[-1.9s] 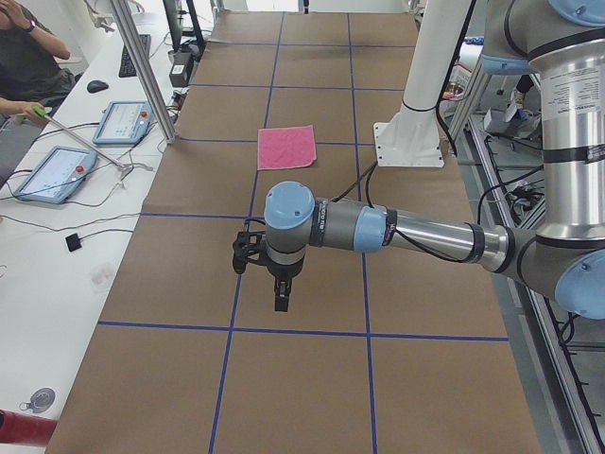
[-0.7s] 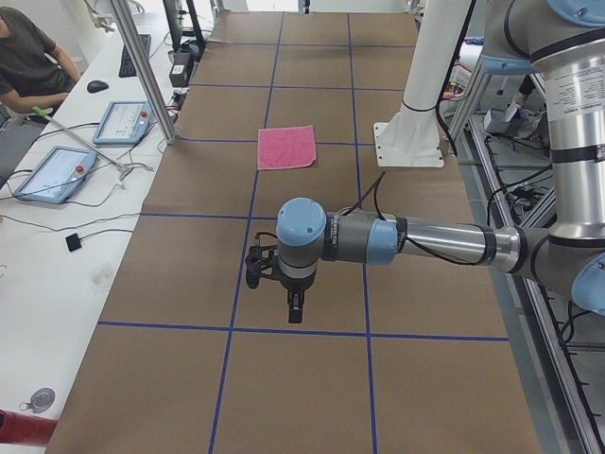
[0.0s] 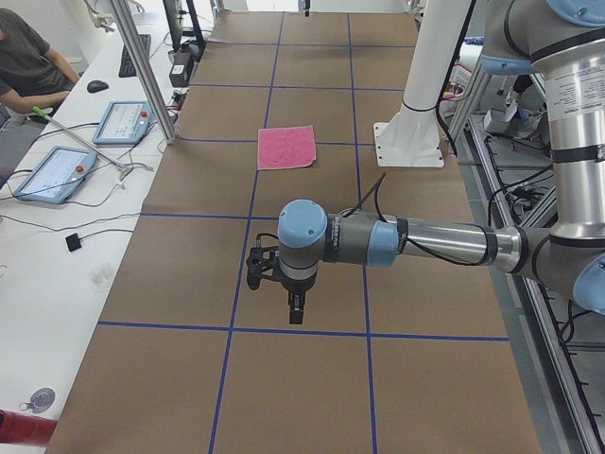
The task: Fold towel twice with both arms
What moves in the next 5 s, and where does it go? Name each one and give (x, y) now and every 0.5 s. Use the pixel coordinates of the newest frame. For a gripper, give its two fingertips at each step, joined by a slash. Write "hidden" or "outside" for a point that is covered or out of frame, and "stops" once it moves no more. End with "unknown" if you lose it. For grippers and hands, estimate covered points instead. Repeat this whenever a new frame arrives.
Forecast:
robot's left gripper: (295, 318)/(297, 283) (296, 312)/(297, 278) (294, 311)/(297, 277) (294, 310)/(295, 276) (294, 307)/(294, 273) (294, 305)/(293, 271) (293, 304)/(293, 270) stops
robot's right gripper: (308, 17)/(307, 11) (305, 34)/(305, 29) (298, 59)/(302, 55) (301, 87)/(308, 82) (308, 112)/(317, 106) (310, 124)/(319, 119) (311, 126)/(317, 123) stops

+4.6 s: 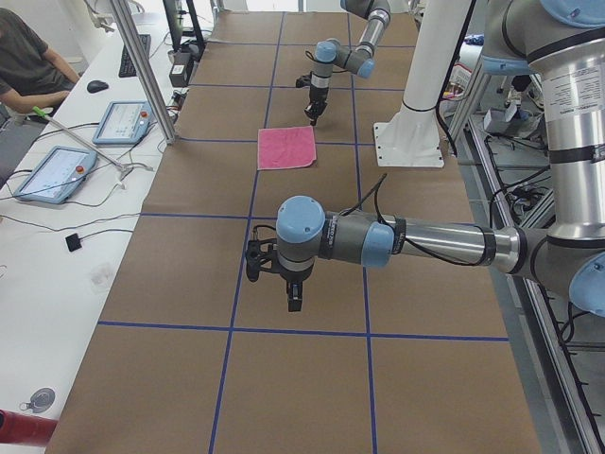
robot's left gripper: (293, 304)/(293, 271) (291, 300)/(291, 267) (291, 300)/(291, 267) (292, 300)/(291, 268) (292, 301)/(292, 268) (293, 300)/(291, 267) (282, 275)/(279, 244) (271, 224)/(267, 199) (287, 186)/(280, 166) (311, 168)/(303, 150) (321, 161)/(311, 147)
robot's right gripper: (313, 125)/(313, 125) (313, 124)/(313, 124) (312, 125)/(313, 124) (310, 127)/(315, 124) (312, 126)/(313, 126) (312, 126)/(312, 126) (313, 122)/(313, 122) (314, 120)/(314, 120) (318, 119)/(318, 119) (323, 117)/(323, 117) (326, 116)/(326, 116)

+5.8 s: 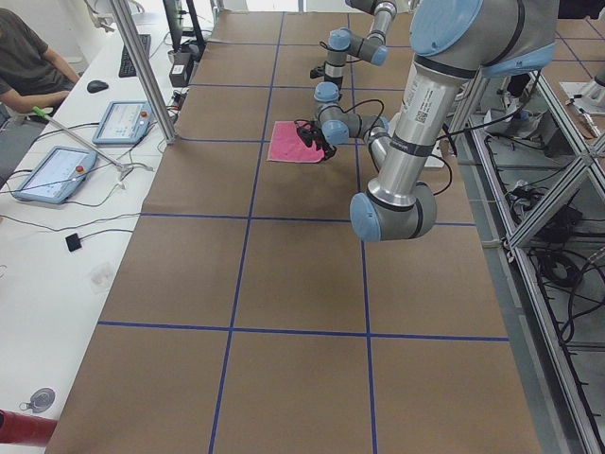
robot's left gripper: (326, 160)/(318, 150) (327, 160)/(321, 152) (326, 160)/(322, 154) (325, 159)/(322, 156) (324, 153)/(324, 153) (318, 145)/(318, 145) (305, 145)/(305, 145) (294, 147)/(294, 147) (286, 150)/(286, 150) (279, 151)/(279, 151) (276, 152)/(276, 152)
robot's right gripper: (328, 117)/(328, 117) (328, 117)/(328, 117) (328, 117)/(328, 117) (328, 117)/(328, 117) (328, 117)/(328, 117) (320, 112)/(320, 112) (305, 112)/(305, 112) (297, 112)/(297, 112) (290, 113)/(290, 113) stops

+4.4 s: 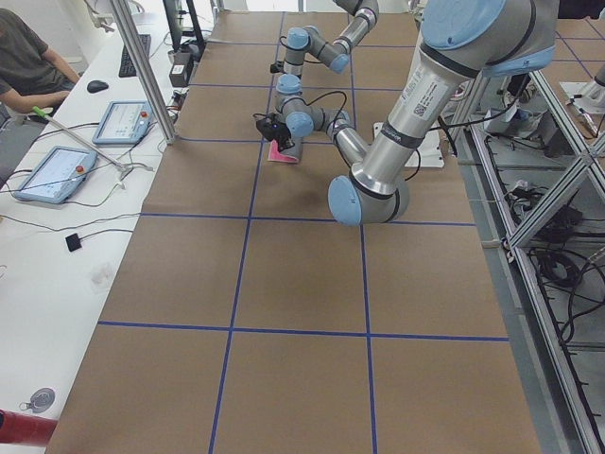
robot's left gripper: (280, 151)/(280, 151) (276, 151)/(276, 151) (275, 153)/(275, 153) (274, 153)/(274, 153) (274, 154)/(274, 154) (276, 156)/(270, 149) (279, 155)/(266, 140) (287, 155)/(274, 141) (293, 158)/(281, 144) stops
robot's right gripper: (286, 113)/(286, 113) (285, 112)/(285, 112) (285, 113)/(285, 113) (283, 113)/(283, 113) (282, 112)/(282, 112) (275, 112)/(282, 110) (270, 110)/(286, 106) (275, 107)/(290, 103) (278, 105)/(293, 100) stops

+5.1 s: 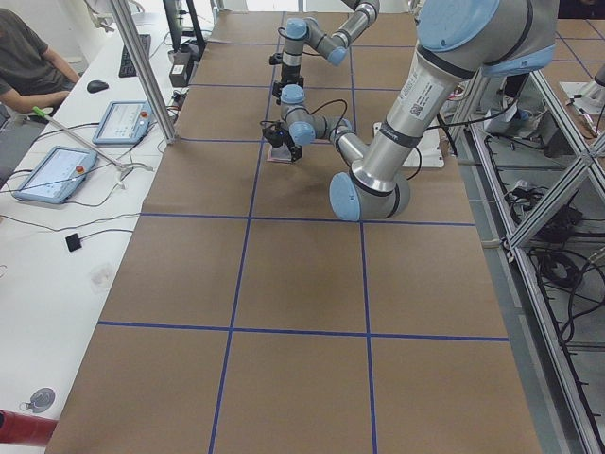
pink and grey towel: (284, 142) (284, 142) (284, 142) (284, 142) (284, 142) (284, 142) (289, 144) (297, 146) (303, 148) (307, 149) (310, 150)
robot's left gripper: (293, 160)/(281, 146) (292, 158)/(279, 143) (292, 158)/(279, 143) (292, 158)/(279, 143) (292, 158)/(279, 143) (293, 158)/(280, 143) (295, 155)/(282, 139) (300, 153)/(287, 136) stops
robot's right gripper: (280, 105)/(295, 100) (290, 113)/(304, 108) (297, 119)/(309, 115) (296, 122)/(306, 119) (294, 124)/(303, 122) (298, 124)/(298, 123) (301, 121)/(302, 121) (319, 126)/(319, 126) (332, 135)/(332, 135) (334, 143)/(334, 143) (334, 145)/(334, 144)

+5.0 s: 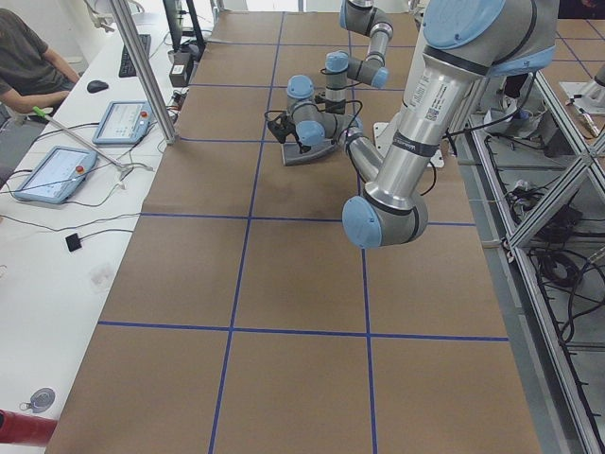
robot's left gripper: (301, 152)/(288, 136) (302, 153)/(289, 137) (319, 151)/(307, 135) (338, 152)/(325, 137) (342, 156)/(330, 141) (346, 159)/(335, 145) (345, 158)/(335, 147) (342, 157)/(336, 149) (339, 153)/(339, 153) stops
robot's right gripper: (334, 145)/(334, 144) (323, 139)/(337, 135) (297, 112)/(314, 108) (286, 102)/(302, 98) stops

